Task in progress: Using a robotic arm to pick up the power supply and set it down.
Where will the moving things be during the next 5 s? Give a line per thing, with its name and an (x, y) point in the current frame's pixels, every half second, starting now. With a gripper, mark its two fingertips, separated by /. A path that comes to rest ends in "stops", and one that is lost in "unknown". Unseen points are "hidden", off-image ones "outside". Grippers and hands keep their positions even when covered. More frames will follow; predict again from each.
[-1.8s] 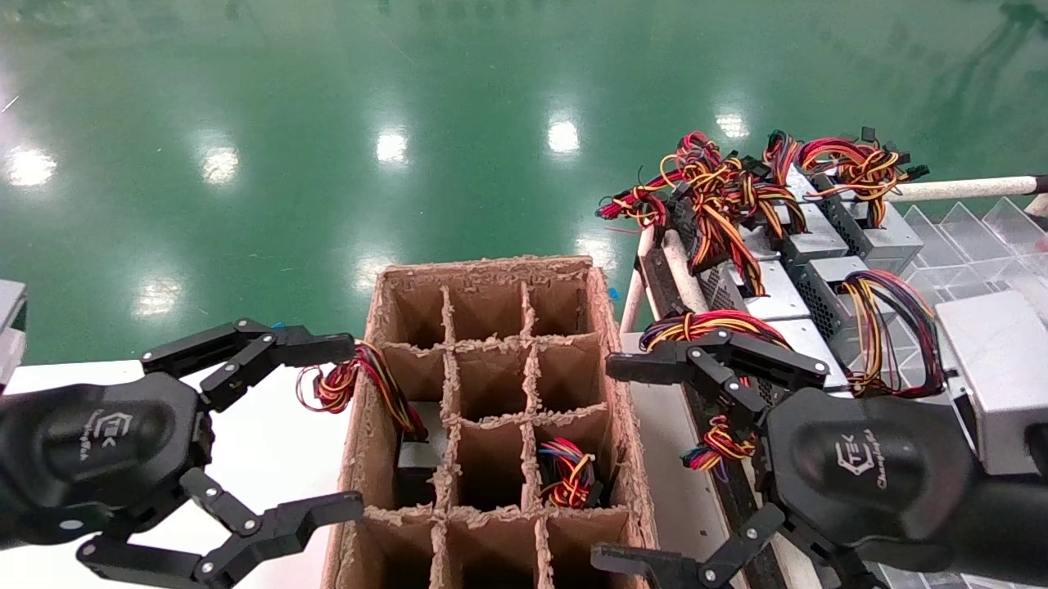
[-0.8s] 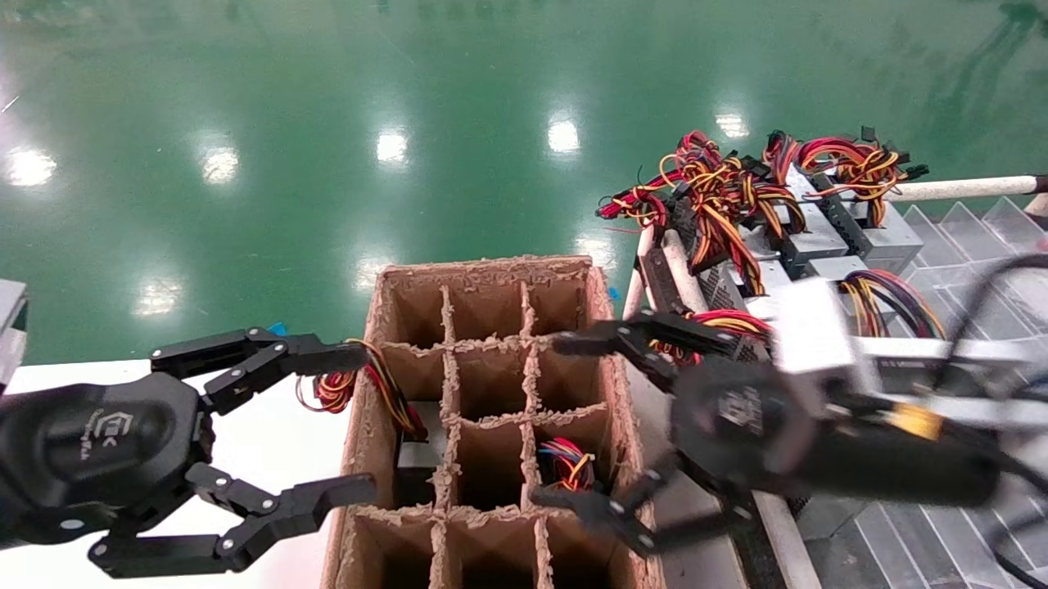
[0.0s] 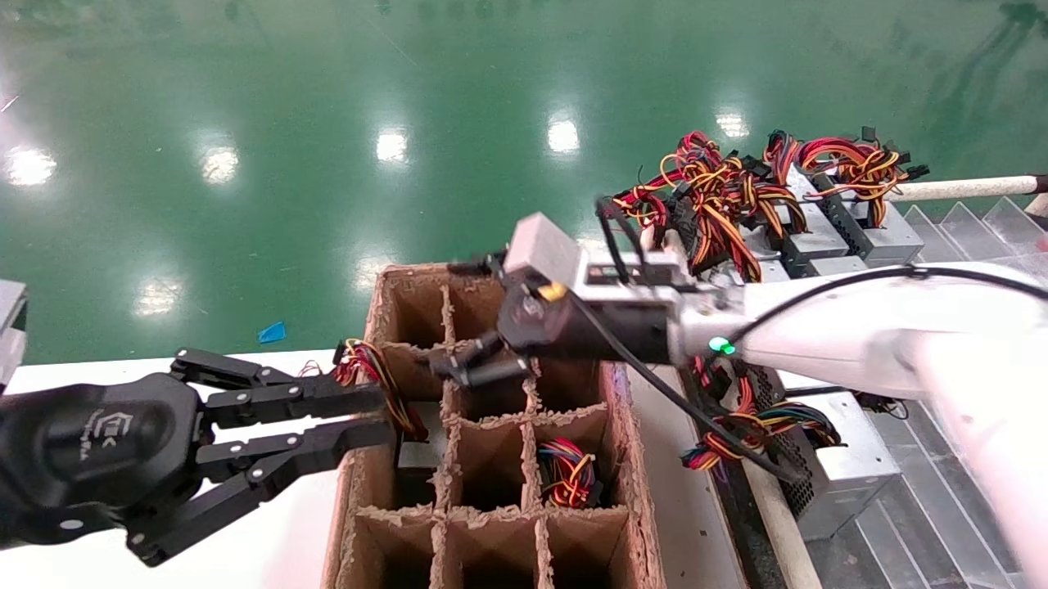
gray power supply with colored cables: (421, 455) (421, 455) (421, 455) (419, 455) (413, 455) (419, 455) (423, 443) (422, 417) (406, 336) (390, 255) (489, 179)
robot's right gripper: (425, 355)/(451, 282) (377, 356)/(410, 286) (347, 386)/(384, 318) (337, 388)/(372, 332) (350, 376)/(369, 346) (370, 367)/(376, 356) (376, 348)/(380, 341) (366, 305)/(369, 298) (332, 213)/(336, 205) (332, 57)/(335, 46) outside

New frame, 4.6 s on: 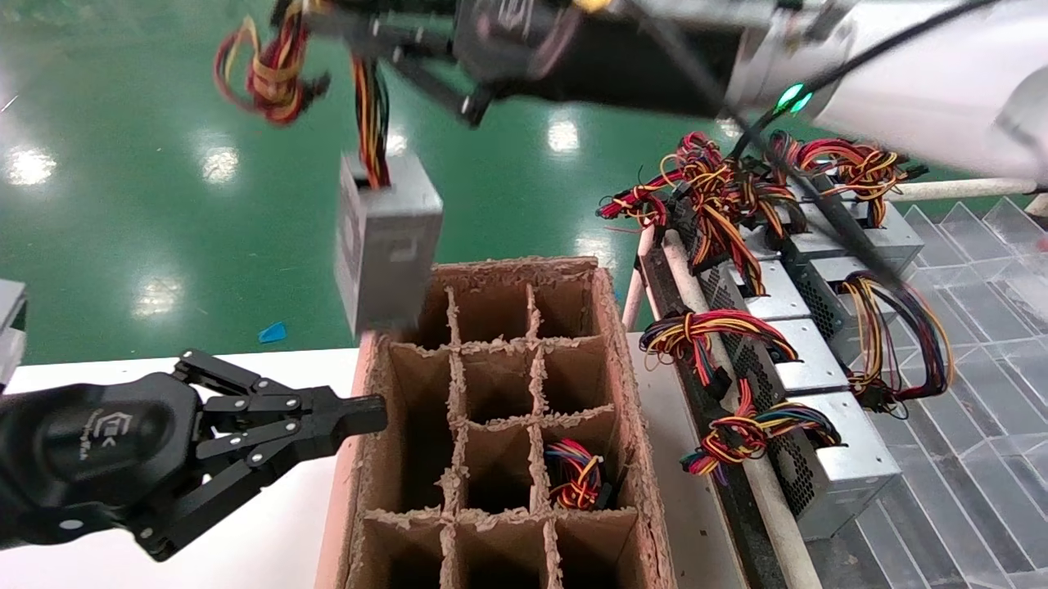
gray power supply with colored cables: (387, 239) (515, 164) (707, 119) (942, 95) (1007, 186) (1020, 248) (991, 272) (973, 278) (954, 260) (921, 235) (915, 236)
robot's right gripper: (342, 17)/(344, 5) outside outside outside outside outside outside outside outside (988, 93)/(995, 90) (941, 113)/(948, 109)

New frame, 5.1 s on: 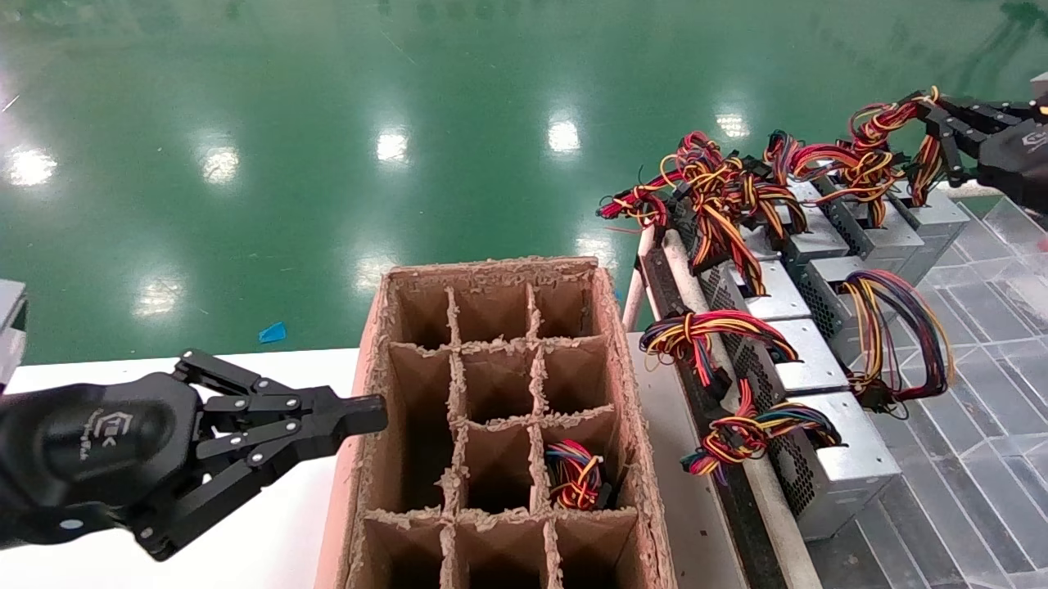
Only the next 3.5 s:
robot's left gripper: (386, 415)/(385, 407) (386, 415)/(385, 407) (386, 415)/(385, 407) (386, 415)/(385, 407) (386, 422)/(384, 400) (381, 452)/(376, 376) (367, 484)/(361, 354) (358, 498)/(353, 346)
robot's right gripper: (943, 109)/(950, 106) (952, 81)/(972, 69) (890, 72)/(939, 36) (780, 124)/(836, 71) (703, 202)/(748, 133) (650, 345)/(675, 246) (625, 543)/(631, 394) (625, 557)/(630, 404)

